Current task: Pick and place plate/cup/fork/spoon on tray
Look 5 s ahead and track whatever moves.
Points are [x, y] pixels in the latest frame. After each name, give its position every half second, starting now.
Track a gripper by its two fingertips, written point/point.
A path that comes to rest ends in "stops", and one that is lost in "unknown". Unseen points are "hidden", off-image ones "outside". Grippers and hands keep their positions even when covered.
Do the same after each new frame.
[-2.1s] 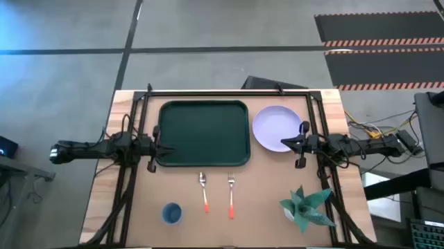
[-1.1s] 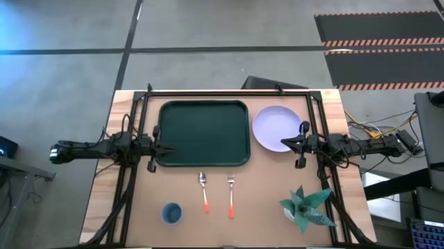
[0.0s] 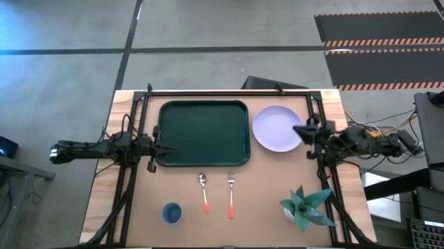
robot's left gripper: [176, 150]/[176, 150] [168, 139]/[168, 139] [163, 129]/[163, 129] [166, 123]/[166, 123] [164, 110]/[164, 110] [165, 110]/[165, 110] [160, 109]/[160, 109] [160, 110]/[160, 110] [162, 111]/[162, 111] [164, 112]/[164, 112] [166, 112]/[166, 112]
robot's right gripper: [288, 129]/[288, 129] [298, 114]/[298, 113] [284, 112]/[284, 112] [283, 111]/[283, 111] [289, 106]/[294, 101] [283, 104]/[287, 99] [261, 104]/[264, 100] [266, 110]/[268, 106] [290, 108]/[293, 104] [296, 123]/[300, 119] [296, 125]/[300, 121]

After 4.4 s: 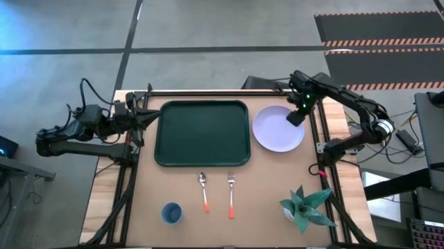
lavender plate: [278, 129] [278, 129] [278, 129] [278, 128] [279, 127] [279, 126] [277, 125] [276, 124] [275, 124] [273, 121] [272, 107]
robot's right gripper: [296, 120]/[300, 116] [296, 125]/[300, 122] [293, 122]/[297, 119] [291, 118]/[296, 116] [290, 114]/[296, 113] [290, 116]/[296, 114] [290, 110]/[295, 108] [289, 118]/[294, 116] [290, 117]/[293, 115] [292, 114]/[292, 114] [296, 98]/[296, 98]

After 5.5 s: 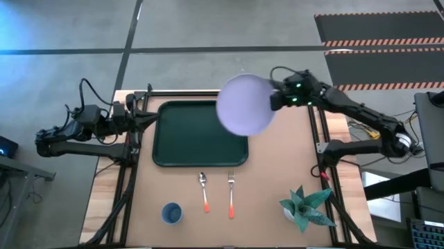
lavender plate: [246, 105] [218, 131] [214, 141] [209, 138] [204, 136] [200, 133] [200, 135] [201, 138] stops
robot's right gripper: [270, 97]/[270, 97] [239, 117]/[239, 117] [232, 126]/[232, 126] [234, 122]/[234, 122] [228, 119]/[228, 119] [219, 117]/[219, 117] [218, 128]/[218, 128] [219, 123]/[219, 123] [215, 122]/[217, 121] [227, 122]/[229, 120] [239, 132]/[239, 132]

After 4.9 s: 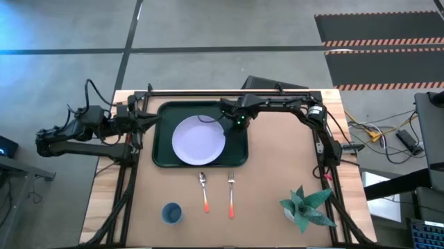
lavender plate: [198, 140] [205, 140] [210, 140] [215, 140] stops
blue cup: [172, 213] [172, 213] [172, 213] [172, 213] [172, 213] [172, 213] [172, 213] [172, 213] [172, 213] [172, 212] [176, 181]
dark green tray: [201, 134] [207, 135] [213, 134] [218, 134] stops
robot's left gripper: [164, 116]/[164, 116] [165, 117]/[165, 117] [165, 117]/[165, 117] [167, 118]/[167, 118] [182, 148]/[182, 148] [171, 170]/[171, 170] [168, 196]/[168, 196] [167, 197]/[171, 201] [164, 202]/[169, 208] [167, 202]/[171, 208] [171, 204]/[171, 204]
robot's right gripper: [237, 130]/[238, 130] [248, 134]/[248, 134] [261, 132]/[261, 132] [257, 115]/[257, 115] [270, 96]/[270, 96] [265, 104]/[265, 104] [263, 111]/[263, 111] [268, 114]/[268, 114] stops

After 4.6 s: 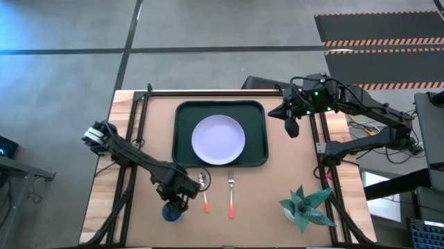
blue cup: [172, 212] [177, 173] [181, 135] [185, 105] [185, 112] [182, 115] [183, 115] stops
robot's left gripper: [167, 202]/[171, 208] [174, 200]/[174, 200] [165, 119]/[165, 119] [177, 98]/[177, 98] [181, 106]/[181, 106] [178, 109]/[178, 109] [180, 109]/[180, 109] [180, 107]/[181, 108] [181, 97]/[184, 100] [186, 89]/[188, 92] [171, 93]/[173, 96]
robot's right gripper: [269, 114]/[269, 114] [269, 114]/[269, 113] [267, 112]/[267, 112] [264, 111]/[264, 111] [264, 110]/[264, 110] [264, 110]/[264, 110] [264, 110]/[264, 110] [264, 110]/[264, 110] [264, 110]/[265, 110] [266, 112]/[266, 112] [268, 131]/[268, 131]

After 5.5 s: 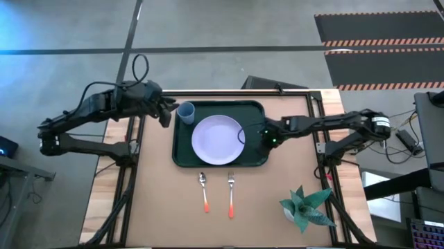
robot's left gripper: [174, 99]/[177, 103] [177, 98]/[179, 101] [177, 99]/[180, 102] [178, 99]/[180, 102] [179, 99]/[182, 102] [179, 100]/[182, 103] [179, 100]/[181, 104] [175, 104]/[177, 108] [172, 104]/[174, 108] [171, 105]/[173, 109] [167, 104]/[169, 109]
robot's right gripper: [260, 147]/[260, 146] [259, 150]/[259, 150] [267, 147]/[267, 147] [257, 139]/[257, 139] [243, 132]/[243, 132] [239, 149]/[239, 148] [244, 173]/[246, 169] [238, 190]/[242, 187] [234, 192]/[239, 189] [226, 191]/[232, 188] [226, 197]/[232, 195]

